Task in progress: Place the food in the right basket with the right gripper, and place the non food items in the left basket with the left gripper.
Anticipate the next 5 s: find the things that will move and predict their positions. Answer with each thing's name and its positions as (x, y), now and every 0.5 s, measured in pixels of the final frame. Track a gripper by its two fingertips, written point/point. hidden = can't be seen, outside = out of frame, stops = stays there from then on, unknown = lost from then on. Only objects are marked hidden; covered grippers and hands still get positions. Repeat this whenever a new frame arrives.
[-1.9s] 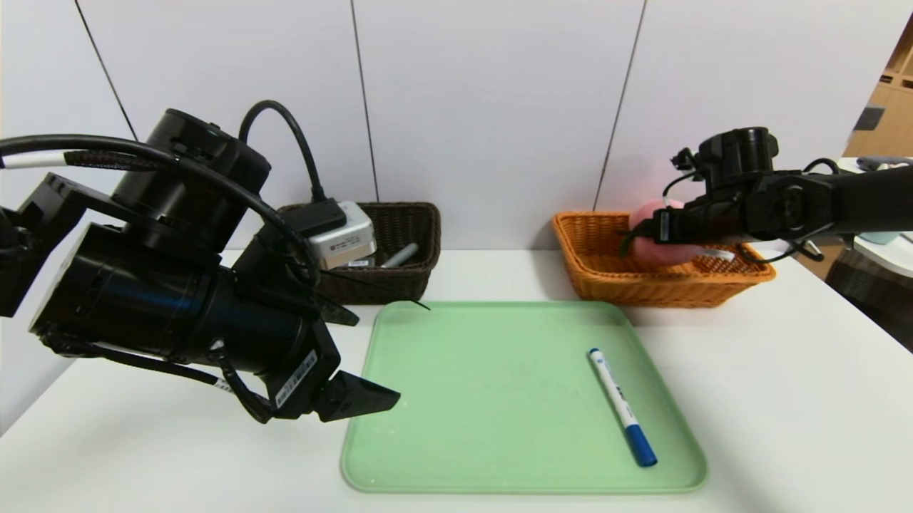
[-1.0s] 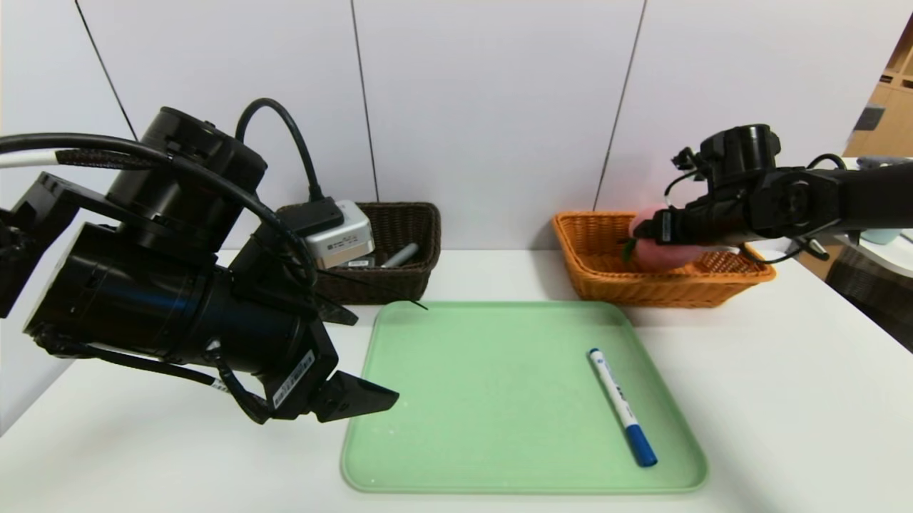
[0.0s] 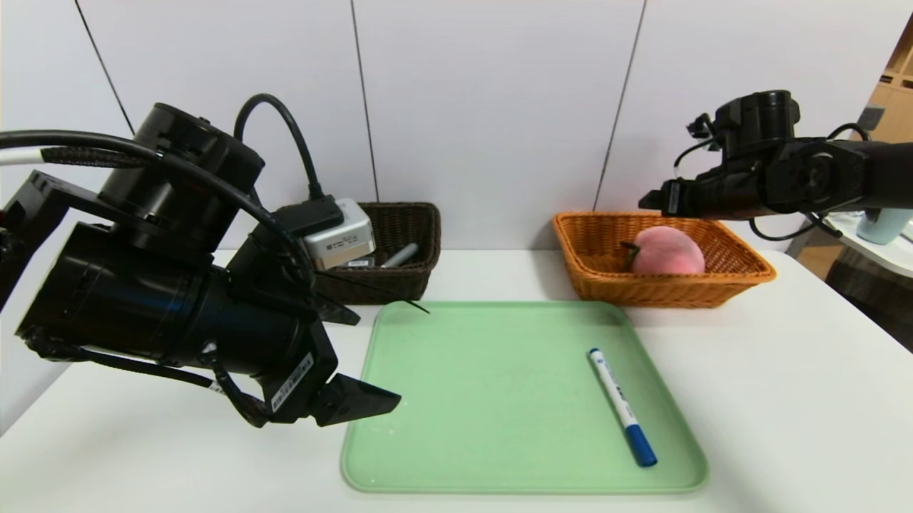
robot's left gripper: (355, 323)/(396, 397) (356, 320)/(398, 393) (356, 309)/(400, 382) (376, 291)/(427, 352) (397, 304)/(453, 360) (461, 324)/(530, 381) (535, 347)/(617, 399) (568, 350)/(653, 393) (575, 349)/(659, 384) (573, 352)/(652, 385) (565, 354)/(641, 385)
robot's right gripper: (648, 206)/(708, 208) (650, 206)/(712, 209) (664, 207)/(733, 210) (703, 238)/(781, 239) (726, 267)/(807, 272) (727, 273)/(808, 278) (722, 283)/(802, 287) (720, 299)/(801, 302) (719, 305)/(800, 310) stops

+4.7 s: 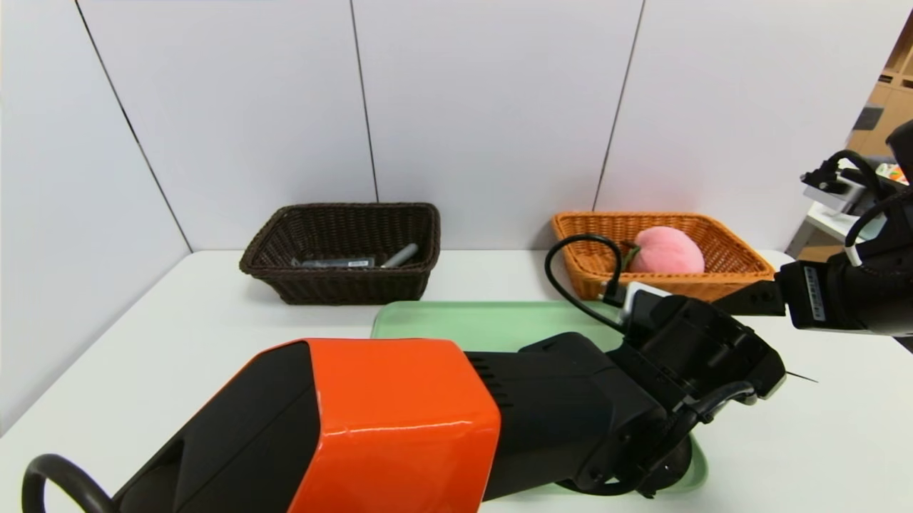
white marker with blue cap: hidden hidden (622, 408) (622, 408) (619, 408) (622, 409) hidden hidden (325, 208) (338, 215) (351, 230)
robot's left gripper: (568, 351)/(645, 383) (565, 356)/(640, 387) (564, 362)/(639, 393) (565, 366)/(635, 396) (590, 379)/(606, 386) (595, 378)/(601, 381) (526, 290)/(532, 292) (400, 208)/(405, 209) (342, 199)/(346, 201) (354, 208)/(357, 211) (366, 226)/(368, 229)
robot's right gripper: (720, 312)/(801, 317) (718, 311)/(799, 315) (715, 312)/(795, 316) (715, 312)/(795, 316) (715, 310)/(795, 314) (717, 309)/(797, 313) (719, 298)/(798, 303) (715, 298)/(793, 303) (703, 303)/(780, 305) (693, 308)/(768, 309) (690, 312)/(765, 313)

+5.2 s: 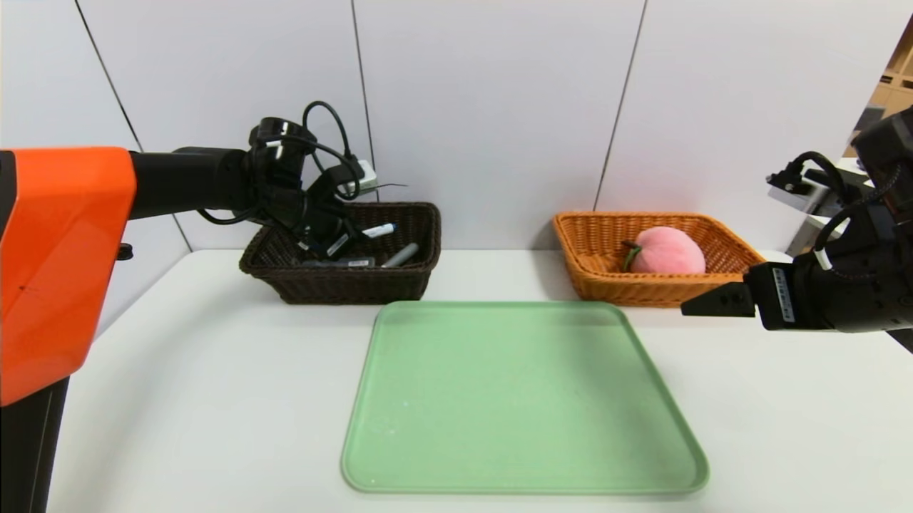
white marker with blue cap: (354, 237) (354, 262) stops
robot's left gripper: (367, 233)/(369, 237) (362, 226)/(376, 250) (352, 222)/(378, 249) (333, 245)/(376, 267) (260, 299)/(308, 336) (149, 318)/(211, 366) (36, 345)/(116, 387) outside/(59, 451) outside outside outside
robot's right gripper: (690, 313)/(765, 314) (691, 313)/(766, 314) (690, 307)/(764, 306) (686, 307)/(760, 301) (718, 312)/(790, 300) (823, 344)/(894, 325) outside outside outside outside outside

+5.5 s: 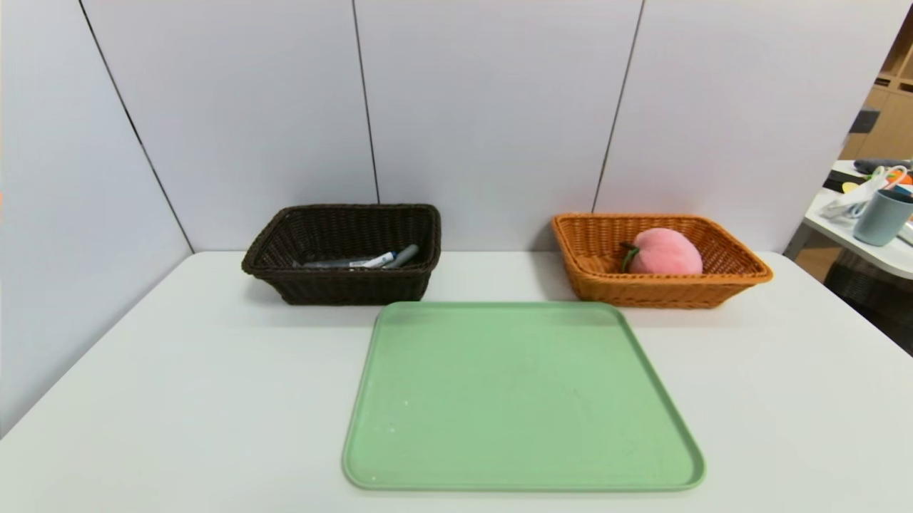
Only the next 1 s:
robot's right gripper: outside/(869, 386) outside outside

